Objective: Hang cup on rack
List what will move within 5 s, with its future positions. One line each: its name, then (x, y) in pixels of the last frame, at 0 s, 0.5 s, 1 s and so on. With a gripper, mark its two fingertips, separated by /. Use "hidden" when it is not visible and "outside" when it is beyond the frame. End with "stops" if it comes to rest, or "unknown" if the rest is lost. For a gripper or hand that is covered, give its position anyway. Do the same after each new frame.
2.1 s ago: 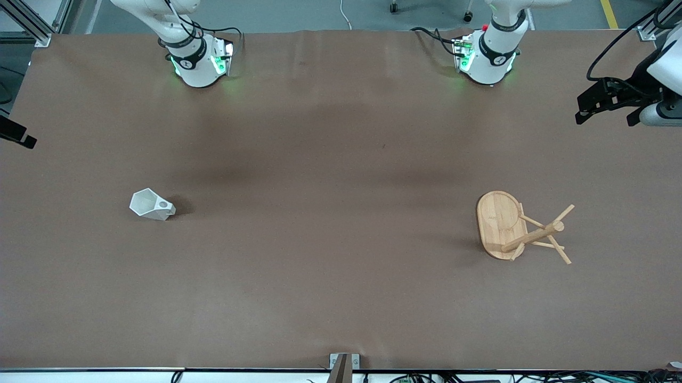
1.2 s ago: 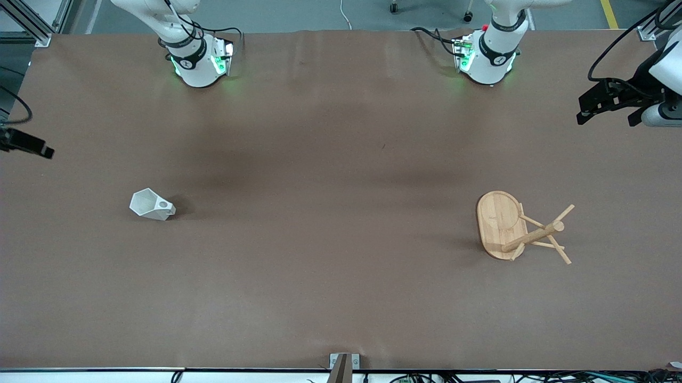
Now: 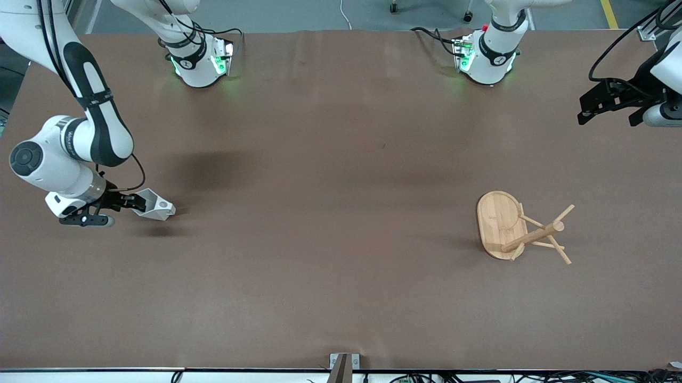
white faceted cup: (152, 204) (152, 205) (147, 207) (207, 200) (270, 188) (334, 153) (364, 129) (372, 122) (377, 118) (381, 114) (382, 112)
robot's left gripper: (582, 121)/(629, 122) (582, 121)/(630, 122) (585, 121)/(632, 122) (591, 122)/(639, 122) (589, 121)/(640, 129) (551, 106)/(591, 134) (492, 106)/(512, 144) (443, 87)/(454, 127) (408, 86)/(419, 127) (392, 90)/(402, 129) (389, 89)/(398, 126)
robot's right gripper: (118, 208)/(142, 208) (132, 209)/(140, 209) (133, 208)/(135, 208) (179, 211)/(181, 210) (265, 194)/(266, 194) (330, 158)/(331, 158) (363, 135)/(363, 133) (371, 130)/(371, 129) (374, 126)/(375, 125) (377, 123)/(378, 121) (378, 121)/(378, 120)

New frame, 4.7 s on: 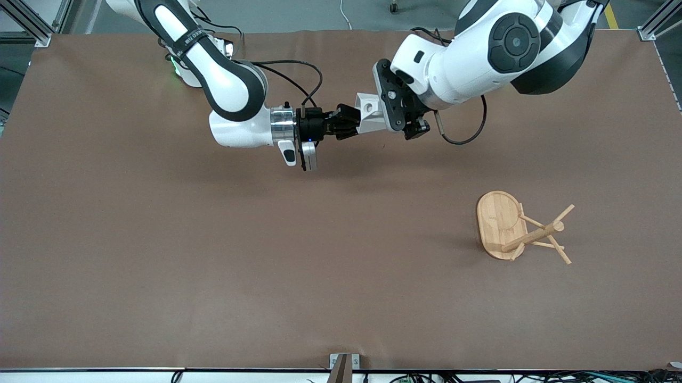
white faceted cup: (382, 113) (382, 111) (383, 111) (408, 134) (441, 158) (467, 182) (493, 205) (501, 209) (506, 210) (510, 210) (514, 213)
robot's left gripper: (388, 88)/(398, 126) (390, 91)/(399, 126) (394, 95)/(400, 123) (413, 112)/(425, 139) (447, 133)/(463, 157) (466, 160)/(490, 174) (481, 187)/(506, 189) (490, 192)/(514, 193) (495, 193)/(518, 193) (501, 194)/(525, 194) (501, 190)/(524, 191)
robot's right gripper: (378, 122)/(378, 120) (378, 121)/(379, 119) (379, 119)/(380, 118) (376, 134)/(377, 129) (329, 184)/(334, 174) (272, 220)/(285, 215) (212, 238)/(229, 229) (143, 236)/(166, 224) (108, 219)/(139, 212) (45, 189)/(82, 187) (15, 145)/(55, 150)

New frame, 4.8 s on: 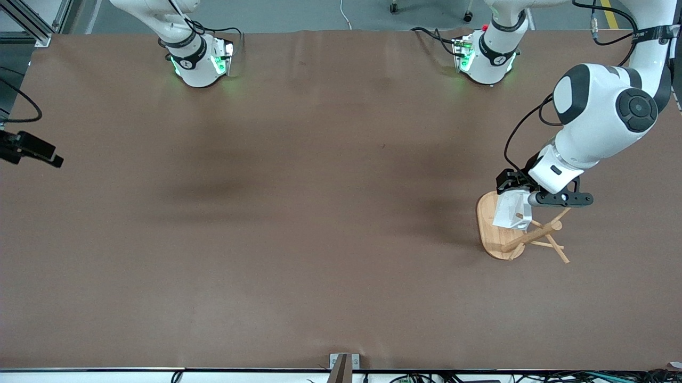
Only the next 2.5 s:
white faceted cup: (513, 210) (516, 219) (520, 228) (522, 234) stops
robot's left gripper: (500, 192)/(524, 192) (503, 177)/(532, 179) (511, 157)/(544, 159) (537, 158)/(576, 161) (563, 143)/(609, 147) (577, 103)/(626, 108)
robot's right gripper: (21, 159)/(60, 162) outside/(27, 145) stops

